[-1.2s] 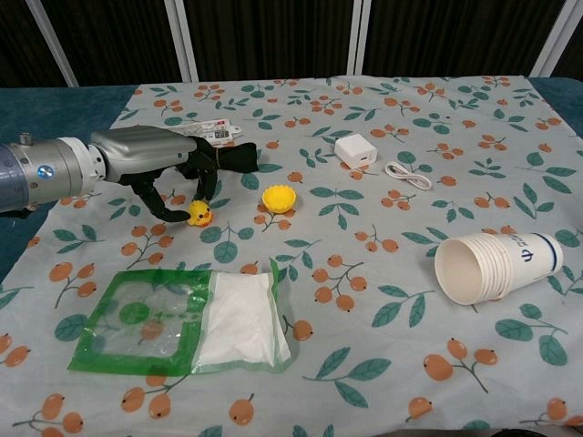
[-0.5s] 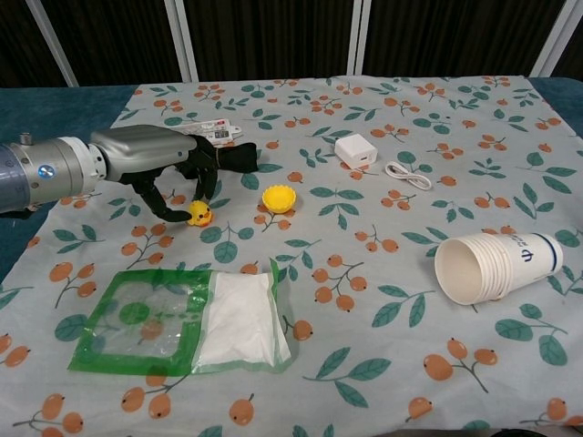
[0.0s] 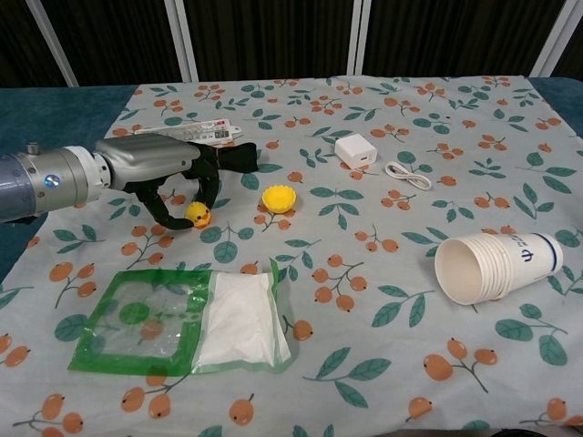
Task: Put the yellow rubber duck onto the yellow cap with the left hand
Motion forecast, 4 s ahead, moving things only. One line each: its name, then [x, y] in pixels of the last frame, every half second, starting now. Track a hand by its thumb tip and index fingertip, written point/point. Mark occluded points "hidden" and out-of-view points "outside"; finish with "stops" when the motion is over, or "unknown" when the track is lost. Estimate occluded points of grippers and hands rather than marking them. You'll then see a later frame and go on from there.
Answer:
yellow rubber duck: [199, 215] [200, 205] [222, 174] [262, 165] [282, 188] [278, 194] stops
five-fingered robot hand: [191, 224]/[200, 203] [193, 213]/[202, 193] [216, 183]/[224, 162] [257, 174]/[263, 153] [278, 196]/[283, 176] [273, 195]/[293, 151] [215, 156]/[244, 74] [130, 106]/[150, 5] outside

